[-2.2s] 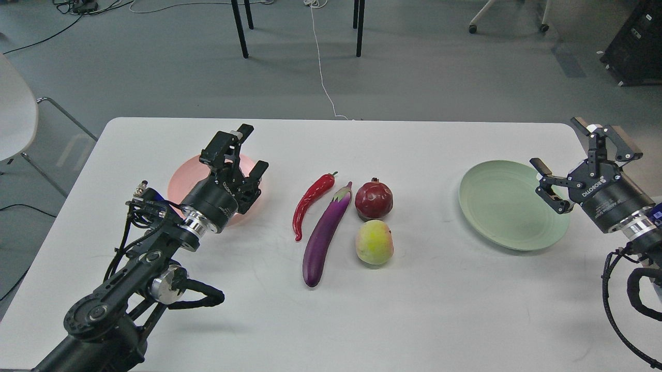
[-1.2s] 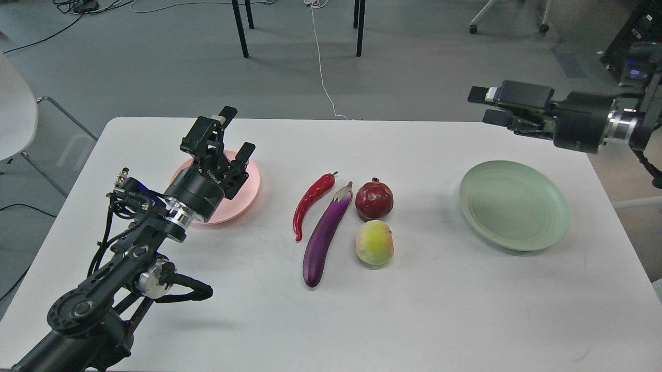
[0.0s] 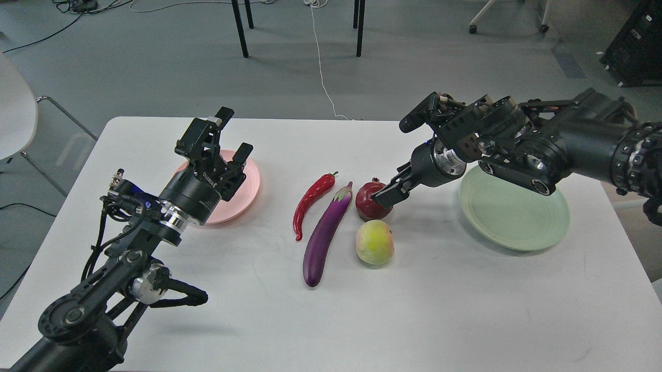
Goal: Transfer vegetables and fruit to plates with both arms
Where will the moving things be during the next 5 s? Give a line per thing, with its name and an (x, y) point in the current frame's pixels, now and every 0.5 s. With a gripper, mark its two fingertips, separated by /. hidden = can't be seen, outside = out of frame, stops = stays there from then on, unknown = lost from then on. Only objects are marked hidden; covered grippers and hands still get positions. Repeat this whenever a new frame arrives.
dark red pomegranate: (374, 199) (374, 200) (374, 200) (394, 185) (460, 165) (542, 185) (533, 179) (530, 179) (530, 179) hidden hidden
robot's right gripper: (379, 202)/(404, 177) (363, 204)/(386, 178) (364, 212)/(385, 188) (375, 201)/(388, 185) (476, 163)/(492, 148) (538, 194)/(558, 178) (526, 190)/(555, 165) (461, 154)/(490, 135) (380, 218)/(402, 194) (366, 245)/(386, 216) (365, 254)/(382, 226)

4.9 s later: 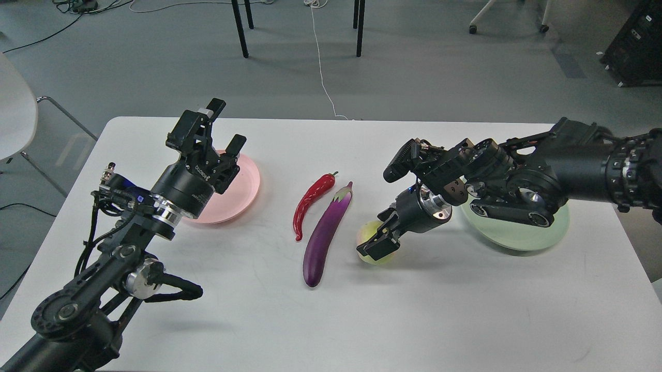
yellow-green peach: (375, 243) (379, 246) (428, 183) (531, 184) (531, 210) (531, 216) stops
robot's left gripper: (225, 101)/(249, 135) (223, 101)/(246, 135) (227, 100)/(250, 135) (232, 101)/(255, 136) (234, 101)/(256, 136) (234, 100)/(256, 134) (233, 87)/(256, 121) (346, 188)/(322, 169) (338, 202)/(316, 176) (330, 210)/(311, 189) (325, 208)/(309, 192)
robot's right gripper: (366, 254)/(384, 224) (371, 251)/(380, 235) (421, 170)/(434, 156) (526, 203)/(541, 188) (520, 218)/(543, 193) (508, 206)/(534, 181) (493, 102)/(511, 123) (576, 83)/(548, 128) (575, 111)/(546, 154) (574, 116)/(546, 158) (574, 116)/(545, 159)

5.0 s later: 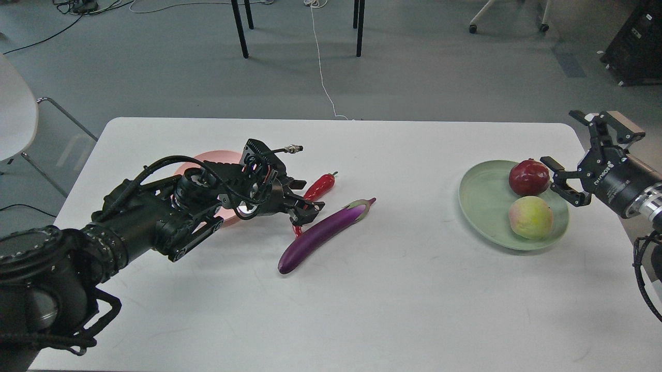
red chili pepper: (309, 202) (305, 183) (292, 162) (231, 176) (195, 186) stops
purple eggplant: (323, 234) (326, 237) (325, 236) (325, 236) (325, 236) (325, 236) (325, 236) (322, 233) (279, 209) (216, 186) (207, 189)
robot's left gripper: (325, 209)/(309, 192) (315, 203)/(311, 200) (296, 161)/(292, 157) (216, 189)/(197, 174) (245, 183)/(220, 158) (355, 250)/(342, 210) (356, 245)/(340, 213) (344, 236)/(342, 232) (293, 199)/(290, 195) (241, 195)/(220, 170) (247, 170)/(220, 144)

